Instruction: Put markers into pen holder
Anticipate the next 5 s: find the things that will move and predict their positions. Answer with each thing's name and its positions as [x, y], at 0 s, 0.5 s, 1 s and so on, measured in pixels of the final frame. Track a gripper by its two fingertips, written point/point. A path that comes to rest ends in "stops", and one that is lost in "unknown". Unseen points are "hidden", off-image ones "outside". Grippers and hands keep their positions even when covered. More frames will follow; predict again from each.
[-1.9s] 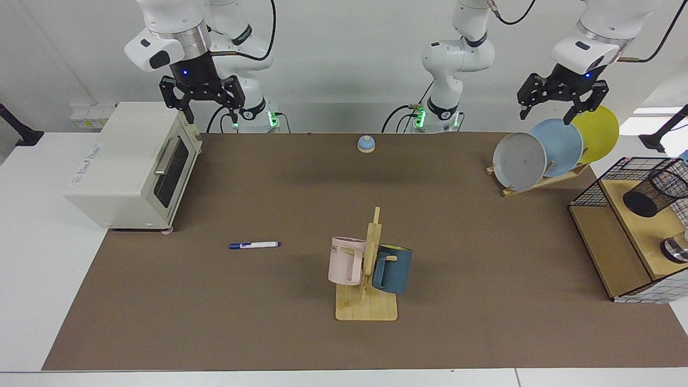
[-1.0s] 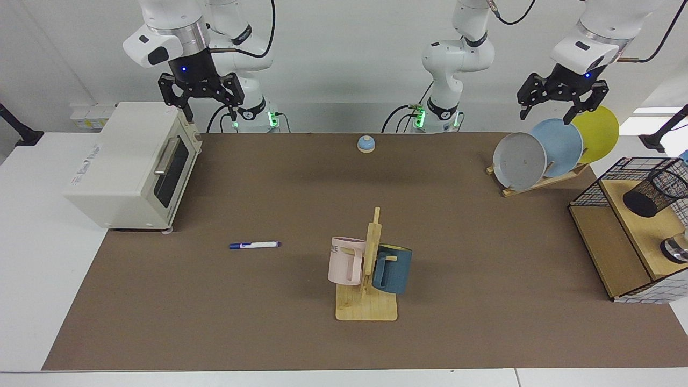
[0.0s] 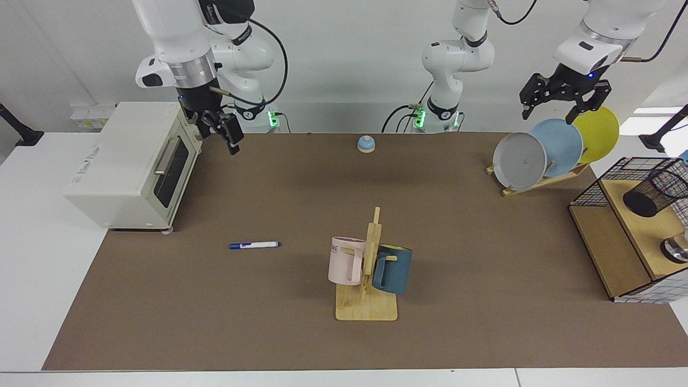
white marker with blue cap: [254, 245] [254, 245] [254, 245] [254, 245] [254, 245] [253, 244] [244, 236] [237, 193] [267, 152] [312, 137] [343, 128]
robot's left gripper: [526, 118]/[567, 122] [526, 117]/[566, 121] [524, 115]/[564, 120] [521, 113]/[561, 117] [520, 112]/[560, 116] [518, 112]/[557, 117] [516, 112]/[555, 117] [515, 112]/[555, 117] [514, 112]/[554, 117] [500, 109]/[539, 120] [475, 100]/[505, 124]
robot's right gripper: [206, 134]/[235, 147] [232, 179]/[244, 203] [243, 217]/[247, 242] [244, 234]/[247, 258] [244, 234]/[246, 258] [245, 244]/[245, 251] [237, 240]/[238, 245] [227, 195]/[227, 199] [251, 157]/[252, 161] [303, 138]/[304, 142] [325, 129]/[326, 133]

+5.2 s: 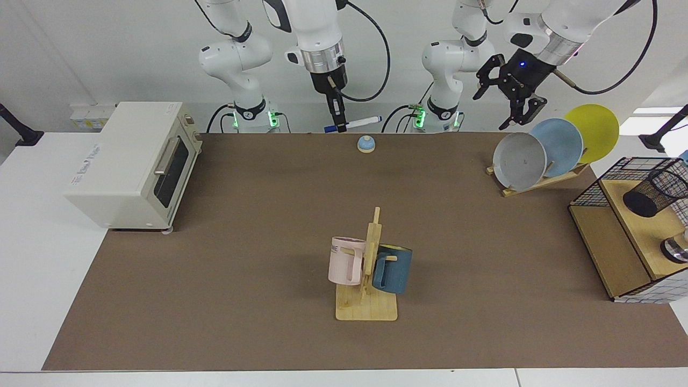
white marker with blue cap: [353, 125] [378, 127] [396, 129] [395, 130] [395, 130] [395, 131] [394, 132] [392, 138] [407, 142] [432, 143] [484, 136]
robot's left gripper: [476, 100]/[501, 127] [450, 105]/[470, 131] [419, 111]/[434, 135] [410, 117]/[424, 141] [403, 122]/[414, 140] [402, 129]/[407, 138] [402, 131]/[406, 137] [404, 133]/[408, 138] [418, 137]/[421, 142] [435, 137]/[439, 141] [493, 125]/[500, 128]
robot's right gripper: [339, 127]/[340, 131] [367, 129]/[368, 133] [384, 131]/[385, 135] [385, 131]/[386, 135] [385, 131]/[386, 135] [385, 133]/[386, 137] [385, 135]/[386, 138] [371, 134]/[375, 147] [293, 129]/[315, 146] [249, 131]/[284, 138] [227, 134]/[265, 135]

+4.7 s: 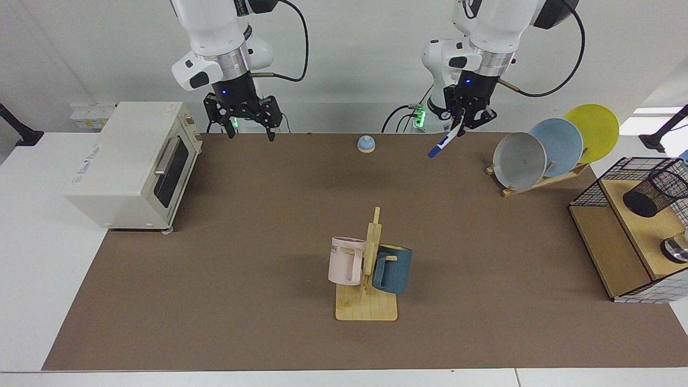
white marker with blue cap: [444, 142] [514, 131] [588, 124] [655, 141] hidden [684, 180] [669, 187] [664, 191] stops
robot's left gripper: [451, 132]/[457, 136] [525, 116]/[532, 119] [601, 106]/[609, 109] [683, 115]/outside outside outside outside [682, 171]/[687, 177] [675, 167]/[686, 181] [670, 157]/outside [678, 141]/outside
robot's right gripper: [236, 136]/[273, 139] [223, 133]/[261, 134] [223, 130]/[261, 131] [223, 125]/[260, 127] stops

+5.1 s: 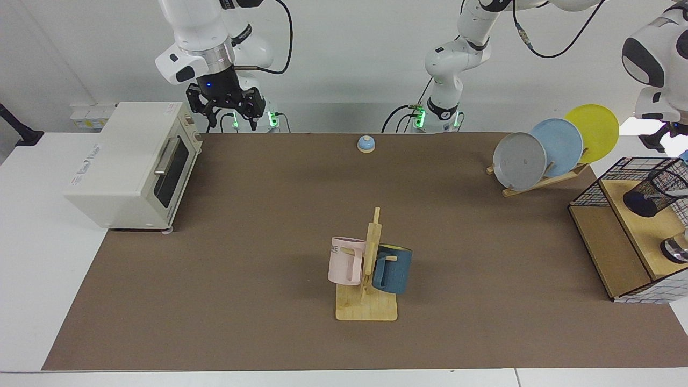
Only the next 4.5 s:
robot's left gripper: [679, 138]/outside [679, 131]/outside [678, 126]/outside [674, 124]/outside [665, 129]/outside [636, 140]/[683, 157] [588, 126]/[633, 136] [557, 121]/[597, 126] [550, 120]/[590, 125] [544, 118]/[583, 123]
robot's right gripper: [217, 125]/[254, 128] [209, 125]/[247, 128] [204, 129]/[242, 132] stops

